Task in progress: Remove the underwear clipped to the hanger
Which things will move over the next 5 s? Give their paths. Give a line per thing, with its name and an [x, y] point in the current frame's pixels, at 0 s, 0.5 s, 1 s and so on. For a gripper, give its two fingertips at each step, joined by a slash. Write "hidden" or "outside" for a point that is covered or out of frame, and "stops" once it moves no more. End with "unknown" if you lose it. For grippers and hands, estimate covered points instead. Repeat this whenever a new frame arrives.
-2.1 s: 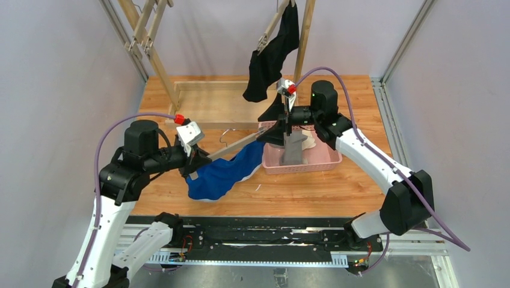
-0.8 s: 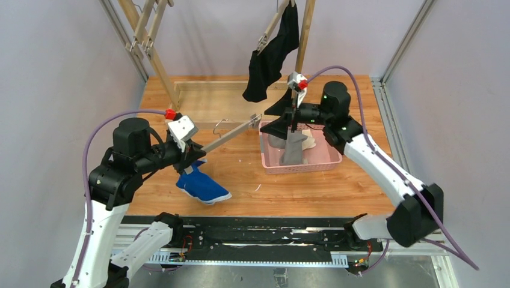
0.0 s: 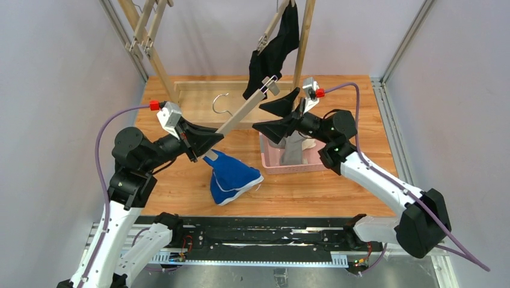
blue underwear with white trim: [232, 177] [230, 177] [231, 173] [232, 173] [233, 172] [232, 171] [233, 170] [236, 171] [240, 175] [242, 186] [241, 187]
wooden clip hanger: [239, 116] [241, 111] [239, 106] [240, 106] [240, 106] [239, 105] [240, 107] [243, 108] [247, 108] stops
robot's left gripper: [223, 133]/[223, 134] [224, 131]/[224, 132] [224, 128]/[224, 128] [224, 127]/[224, 127] [225, 126]/[225, 127] [225, 126]/[225, 126] [220, 122]/[227, 130] [209, 123]/[219, 131] [223, 129]/[230, 139] [226, 136]/[227, 138] [227, 123]/[231, 132]
robot's right gripper: [253, 124]/[259, 105] [251, 108]/[253, 92] [246, 101]/[246, 86] [251, 108]/[252, 93] [245, 105]/[245, 90] [241, 96]/[241, 95] [237, 99]/[237, 98] [242, 101]/[242, 100] [246, 103]/[246, 101] stops

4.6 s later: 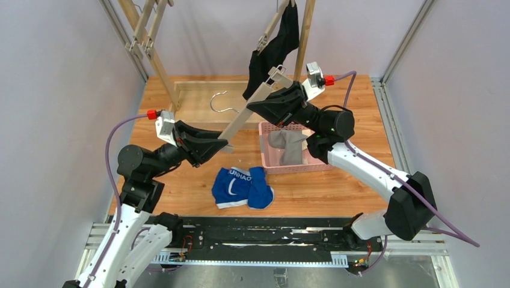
blue underwear with white trim: [242, 188] [241, 187] [241, 187] [241, 187] [241, 187] [240, 188] [238, 190] [247, 165] [292, 118] [296, 128] [295, 138]
wooden clip hanger: [250, 107] [250, 106] [250, 104] [231, 97] [195, 107] [195, 95] [189, 69] [189, 43] [189, 29] [187, 23] [184, 18]
robot's left gripper: [225, 135]/[228, 139] [227, 123]/[231, 131] [232, 129]/[232, 130] [224, 125]/[224, 126] [189, 128]/[189, 128] [189, 115]/[190, 115] [186, 85]/[187, 85] [184, 58]/[185, 58] [184, 47]/[185, 47] [184, 38]/[185, 38] [182, 28]/[182, 28]
robot's right gripper: [248, 102]/[248, 100] [248, 101]/[248, 99] [248, 100]/[248, 98] [244, 114]/[246, 98] [237, 172]/[246, 154] [244, 199]/[249, 183] [244, 201]/[244, 200] [252, 160]/[252, 159] [305, 111]/[307, 110] [308, 118]/[309, 118] [303, 132]/[304, 132]

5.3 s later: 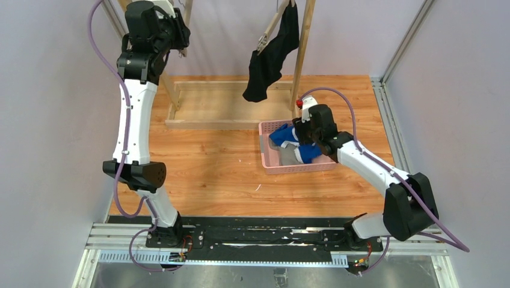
black underwear: [271, 56] [271, 56] [271, 56] [271, 56] [271, 56] [274, 52] [281, 42] [283, 38] [277, 38] [263, 41] [249, 66]
wooden clip hanger: [274, 23] [274, 23] [274, 23] [274, 23] [274, 23] [275, 20] [277, 17] [275, 17] [268, 16] [256, 22] [246, 44]
robot's left gripper: [180, 30]/[188, 30] [160, 27]/[175, 27] [186, 28]/[200, 31] [238, 25]/[250, 29] [256, 16]/[269, 22] [263, 25]/[276, 32] [261, 23]/[271, 29] [265, 29]/[266, 30] [262, 30]/[262, 30] [250, 29]/[250, 29] [239, 57]/[239, 58]
robot's right gripper: [299, 134]/[310, 129] [302, 126]/[316, 121] [307, 126]/[322, 121] [310, 133]/[325, 128] [306, 138]/[320, 132] [301, 144]/[314, 138] [297, 147]/[310, 141] [293, 150]/[306, 143] [293, 153]/[305, 146] stops

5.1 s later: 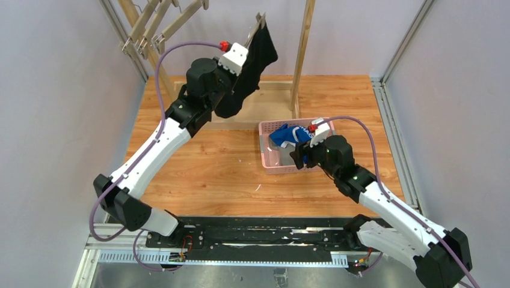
black underwear: [245, 75] [210, 106] [221, 159] [231, 170] [232, 171] [225, 178] [213, 186] [229, 174] [240, 174] [245, 170] [247, 169]
wooden clip hanger: [243, 52] [206, 83] [222, 134] [232, 146] [233, 147] [232, 148] [228, 135] [242, 119] [255, 107] [258, 98] [259, 95]
robot's left gripper: [232, 68]/[233, 68] [196, 105]/[196, 105] [205, 147]/[205, 147] [214, 157]/[214, 158] [215, 158]/[215, 159] [214, 159]/[214, 159] [210, 151]/[210, 151] [223, 135]/[223, 136] [234, 128]/[234, 128] [238, 125]/[239, 126] [240, 124]/[240, 124]
robot's right gripper: [291, 152]/[306, 145] [280, 132]/[297, 123] [281, 115]/[290, 104] [279, 123]/[279, 108] [269, 128]/[267, 115] [265, 128]/[264, 124] [274, 113]/[282, 98] [275, 121]/[283, 111] [263, 112]/[268, 100] [260, 100]/[262, 88] [261, 93]/[261, 85]

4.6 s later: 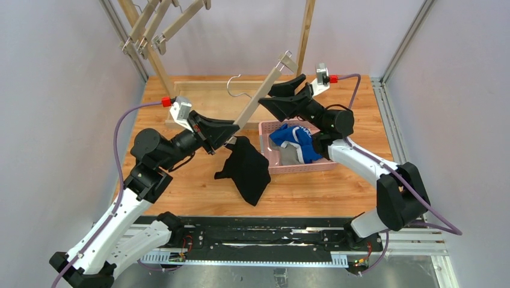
black underwear: [246, 169] [248, 169] [250, 166] [253, 168] [254, 166] [254, 168] [256, 180] stops
wooden clip hanger: [258, 96] [260, 95] [260, 93] [259, 96] [259, 96] [261, 96] [261, 97] [261, 97] [261, 97] [255, 94] [213, 80]
robot's left gripper: [238, 125]/[239, 125] [240, 124]/[240, 124] [241, 123]/[242, 123] [235, 118]/[243, 126] [226, 127]/[240, 138] [233, 126]/[241, 134] [240, 130]/[240, 131] [238, 120]/[246, 130] [248, 122]/[251, 127] [251, 126]/[251, 127] [211, 109]/[211, 109]
robot's right gripper: [260, 98]/[261, 86] [260, 91]/[260, 85] [259, 88]/[259, 86] [257, 93]/[257, 91] [258, 95]/[257, 92] [259, 96]/[259, 93] [259, 96]/[259, 94] [259, 97]/[259, 94] [260, 97]/[259, 94] [260, 99]/[259, 90] [251, 125]/[258, 113]

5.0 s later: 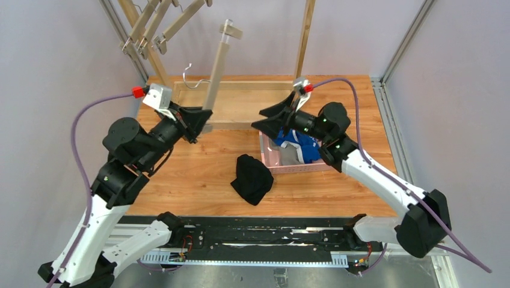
black underwear: [253, 179] [253, 179] [252, 180] [248, 185] [243, 184] [250, 154] [275, 120] [287, 122] [288, 131] [289, 137] [284, 142]
wooden clip hanger: [214, 78] [211, 104] [209, 83] [215, 73] [217, 61] [221, 44] [224, 45] [225, 47] [227, 45] [225, 39] [221, 32]
robot's left gripper: [212, 109]/[212, 109] [204, 123]/[204, 123] [203, 100]/[204, 100] [208, 92]/[208, 92] [208, 77]/[209, 77] [213, 65]/[214, 65] [215, 67]/[215, 67] [217, 67]/[217, 67] [218, 63]/[218, 63] [217, 60]/[217, 60] [212, 52]/[213, 52]
robot's right gripper: [252, 124]/[258, 112] [248, 179]/[256, 164] [247, 195]/[253, 179] [244, 198]/[247, 191] [244, 196]/[244, 195] [251, 146]/[252, 144] [289, 110]/[290, 109] [296, 118]/[297, 117] [288, 129]/[289, 128] [283, 134]/[284, 133] [273, 148]/[286, 140]

